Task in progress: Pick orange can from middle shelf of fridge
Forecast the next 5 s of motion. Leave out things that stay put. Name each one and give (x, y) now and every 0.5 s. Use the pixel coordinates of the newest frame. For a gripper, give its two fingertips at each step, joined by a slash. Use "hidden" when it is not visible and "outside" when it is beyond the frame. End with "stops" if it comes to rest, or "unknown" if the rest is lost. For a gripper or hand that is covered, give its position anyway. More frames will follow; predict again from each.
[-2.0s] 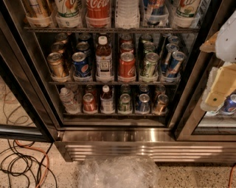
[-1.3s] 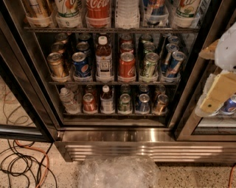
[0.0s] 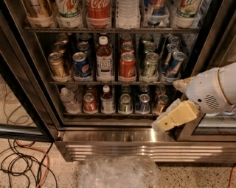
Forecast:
robot gripper with yellow fingers: (154, 127)/(173, 84) (132, 127)/(160, 87) (119, 121)/(152, 82) (110, 114)/(146, 78) (94, 110)/(131, 77) (81, 108)/(119, 75) (80, 109)/(119, 75) (70, 106)/(112, 72) (63, 105)/(104, 69) (53, 105)/(94, 67) (45, 106)/(86, 67)

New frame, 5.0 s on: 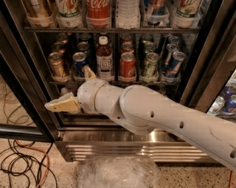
robot gripper with yellow fingers: (45, 106)/(86, 67) (47, 99)/(78, 71) (48, 97)/(72, 73) (41, 100)/(69, 72) (36, 98)/(67, 73) (32, 101)/(68, 71) (30, 99)/(69, 68) (31, 94)/(69, 67) (30, 94)/(69, 66) (34, 88)/(68, 64) (38, 83)/(67, 61)

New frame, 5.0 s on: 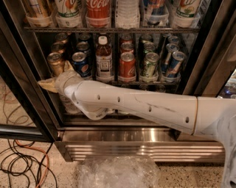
orange can: (58, 65) (58, 65) (58, 65) (57, 65) (56, 66) (55, 64) (52, 57) (51, 59) (51, 62) (59, 63) (66, 63)
blue Pepsi can: (82, 65) (83, 65) (85, 64) (83, 65) (82, 65) (83, 65) (87, 64) (85, 64) (83, 65) (86, 64) (88, 64)
robot gripper with yellow fingers: (38, 83)/(67, 61) (39, 81)/(67, 60) (40, 77)/(67, 58) (44, 72)/(65, 57) (46, 70)/(64, 58) (44, 68)/(63, 56) (41, 61)/(61, 50) (39, 64)/(59, 52) (38, 66)/(57, 54) (46, 66)/(65, 54) (54, 66)/(73, 54)

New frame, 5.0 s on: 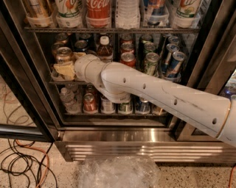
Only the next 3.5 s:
orange can: (66, 63) (68, 63) (70, 64) (73, 65) (81, 71) (93, 74) (114, 72) (127, 68)
robot gripper with yellow fingers: (54, 66)/(73, 54) (56, 66)/(75, 54) (58, 66)/(77, 55) (60, 68)/(80, 57) (68, 73)/(88, 63) (80, 75)/(101, 66) (100, 72)/(123, 63) (113, 68)/(137, 59)

